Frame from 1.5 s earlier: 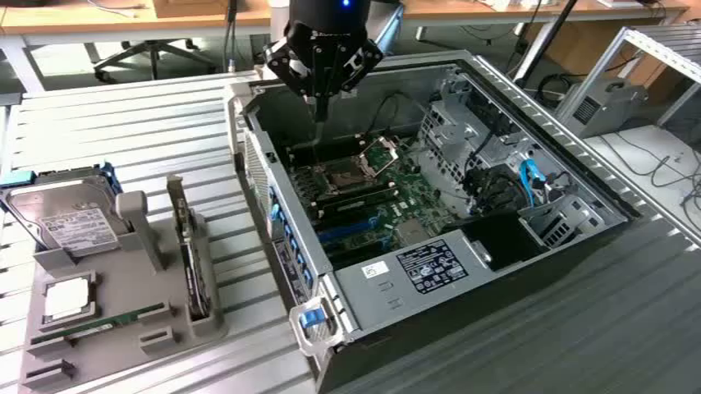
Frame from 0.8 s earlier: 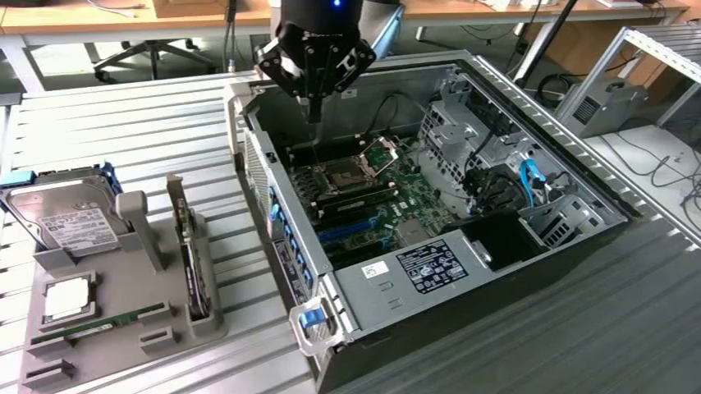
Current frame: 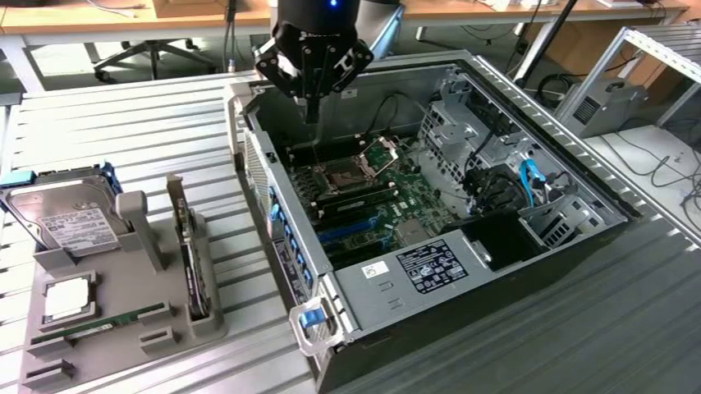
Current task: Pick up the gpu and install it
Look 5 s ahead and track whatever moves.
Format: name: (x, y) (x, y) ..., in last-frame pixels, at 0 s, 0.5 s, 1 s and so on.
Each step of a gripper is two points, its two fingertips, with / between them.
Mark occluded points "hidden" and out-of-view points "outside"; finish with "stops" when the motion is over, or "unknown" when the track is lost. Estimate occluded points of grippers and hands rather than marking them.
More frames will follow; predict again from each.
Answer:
gripper: (310, 119)/(309, 119) (307, 119)/(306, 119) (305, 120)/(304, 120) (302, 120)/(302, 120) (301, 121)/(300, 121) (299, 121)/(298, 121) (297, 121)/(296, 121) (295, 121)/(295, 122) stops

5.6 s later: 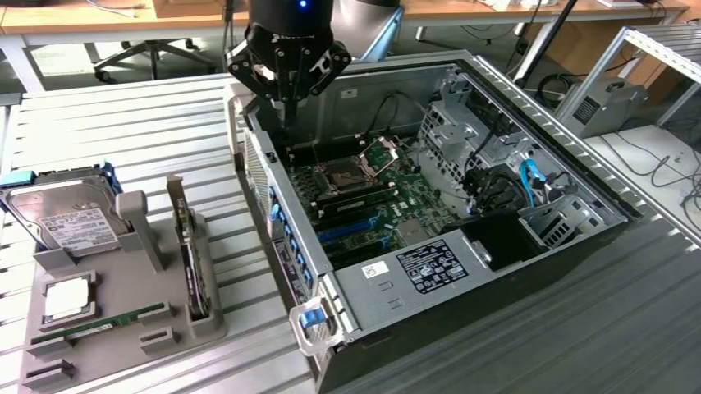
gripper: (289, 123)/(288, 123) (288, 123)/(287, 123) (286, 123)/(285, 123) (285, 123)/(284, 123) (284, 123)/(283, 124) (282, 124)/(282, 124) (281, 124)/(280, 124) (279, 124)/(279, 124) (277, 125)/(277, 125) stops

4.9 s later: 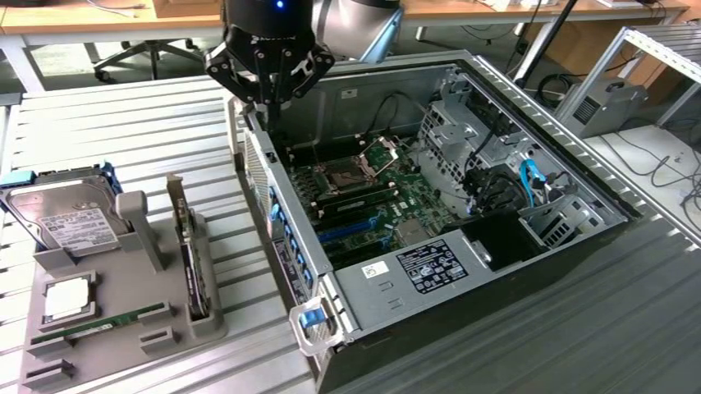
gripper: (273, 125)/(273, 125) (270, 126)/(269, 126) (267, 126)/(267, 126) (265, 127)/(265, 127) (263, 127)/(263, 127) (261, 127)/(260, 127) (258, 128)/(258, 128) (256, 128)/(255, 128) (254, 129)/(253, 129) stops

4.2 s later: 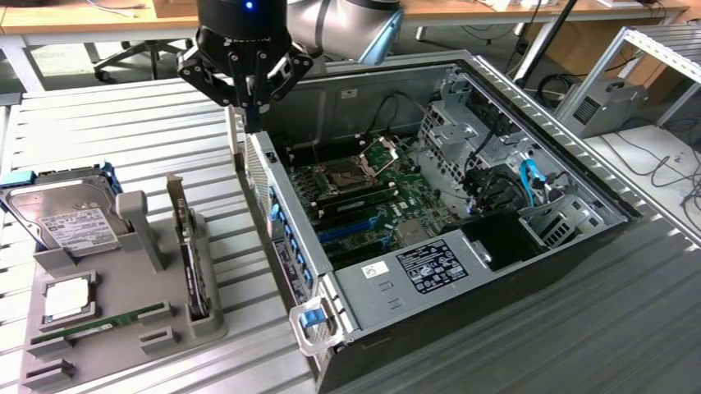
gripper: (253, 129)/(252, 129) (251, 129)/(250, 129) (248, 130)/(248, 130) (246, 130)/(245, 130) (243, 130)/(243, 130) (242, 131)/(241, 131) (240, 131)/(239, 131) (238, 131)/(237, 131) (236, 132)/(235, 132) stops

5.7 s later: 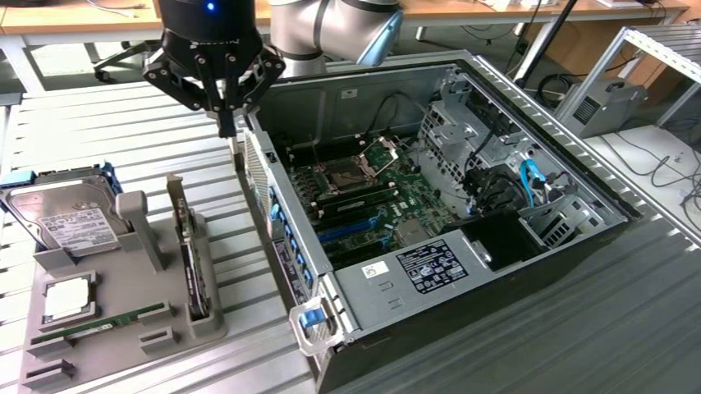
gripper: (228, 133)/(228, 133) (227, 133)/(226, 133) (224, 134)/(224, 134) (223, 134)/(222, 134) (221, 134)/(220, 134) (219, 135)/(219, 135) (217, 135)/(217, 135) (215, 135)/(215, 135) (213, 136)/(212, 136) (210, 136)/(210, 136) (207, 137)/(207, 137)

